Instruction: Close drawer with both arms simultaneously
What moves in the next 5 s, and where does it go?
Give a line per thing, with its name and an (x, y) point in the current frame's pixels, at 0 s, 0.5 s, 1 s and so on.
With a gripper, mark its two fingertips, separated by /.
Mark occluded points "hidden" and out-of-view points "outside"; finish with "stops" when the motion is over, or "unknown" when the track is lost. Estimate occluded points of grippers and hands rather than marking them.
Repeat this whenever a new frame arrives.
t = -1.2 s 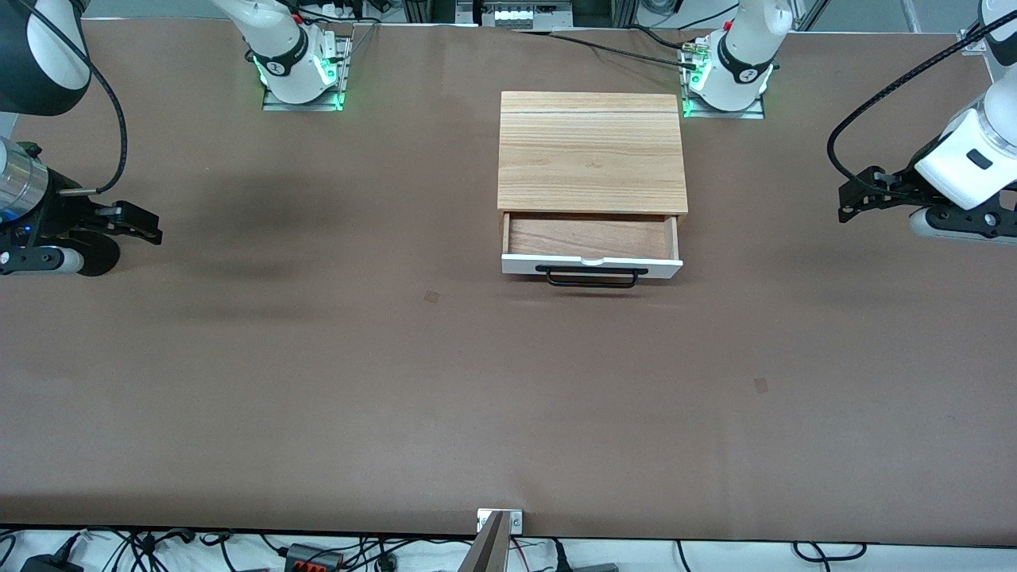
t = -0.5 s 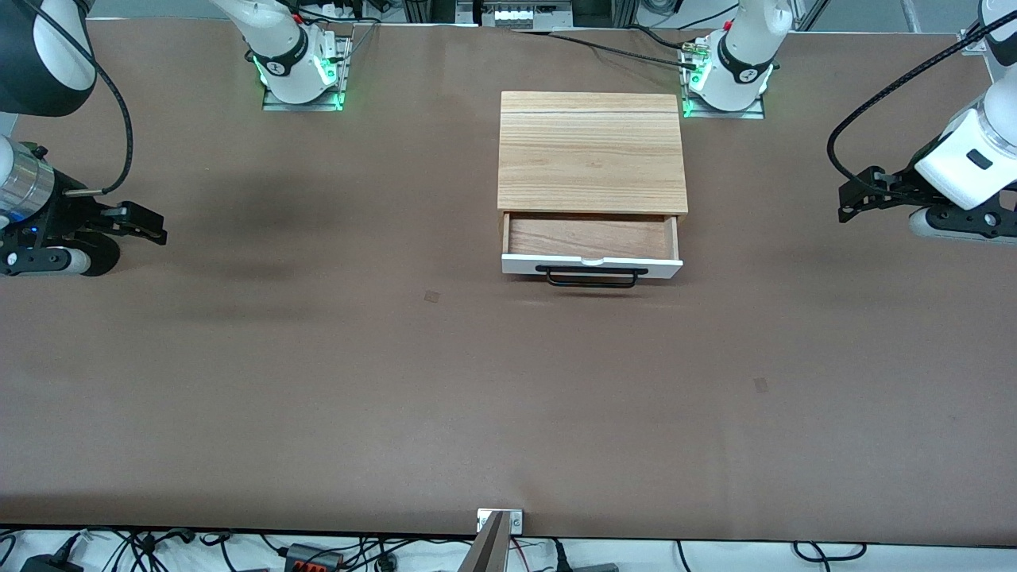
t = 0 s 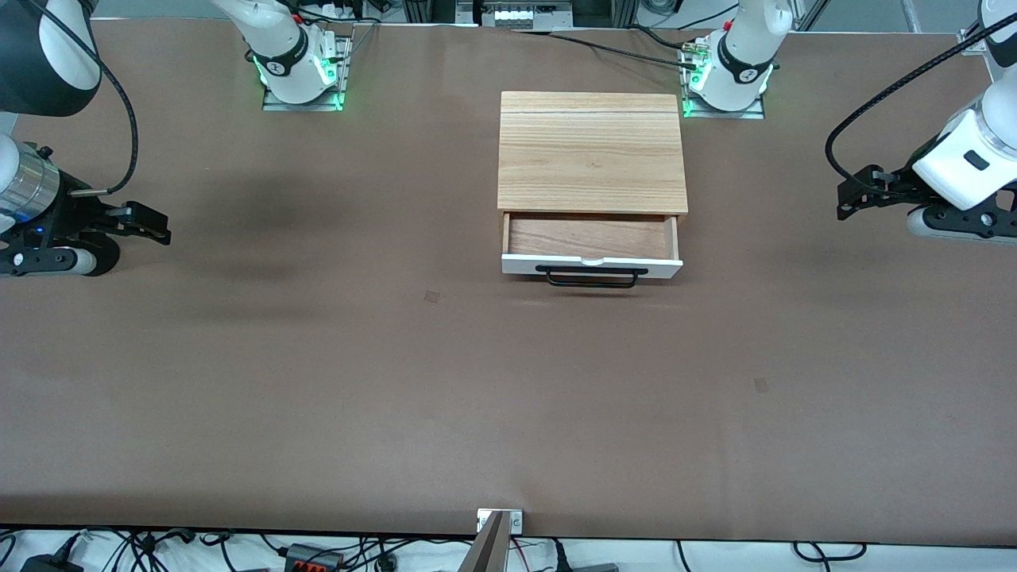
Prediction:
white-fronted wooden drawer: (591, 249) (591, 249) (591, 249) (591, 249) (591, 249) (591, 249) (591, 249) (591, 249) (591, 241) (591, 229) (590, 222)
robot's left gripper: (840, 215)/(904, 222) (836, 212)/(899, 218) (788, 203)/(840, 213) (736, 243)/(775, 254) (692, 287)/(728, 299) (662, 299)/(698, 311) (639, 294)/(674, 305) (627, 280)/(660, 290) (625, 264)/(658, 275) (622, 240)/(654, 252) (623, 229)/(654, 241)
robot's right gripper: (108, 242)/(167, 240) (123, 246)/(180, 243) (144, 254)/(197, 250) (245, 288)/(292, 286) (350, 309)/(388, 310) (423, 305)/(460, 303) (453, 290)/(490, 286) (473, 277)/(510, 272) (480, 264)/(516, 258) (481, 237)/(517, 230) (484, 224)/(521, 217)

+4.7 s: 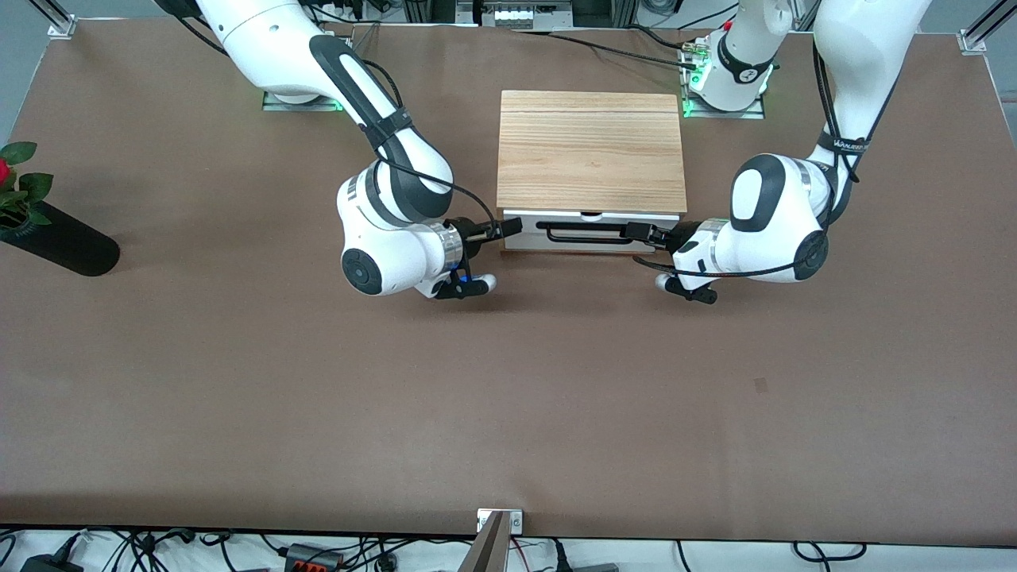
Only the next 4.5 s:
robot's left gripper: (622, 232)/(654, 244) (623, 229)/(655, 241) (656, 243)/(689, 257) (735, 253)/(780, 274) (834, 227)/(898, 241) (872, 224)/(938, 227) (854, 212)/(919, 216) (855, 204)/(920, 208) stops
robot's right gripper: (483, 228)/(519, 220) (488, 221)/(524, 214) (487, 222)/(522, 214) (448, 272)/(481, 266) (402, 302)/(441, 299) (294, 319)/(335, 329) (165, 327)/(221, 341) (81, 311)/(143, 321) (101, 255)/(161, 257) (105, 225)/(164, 228)

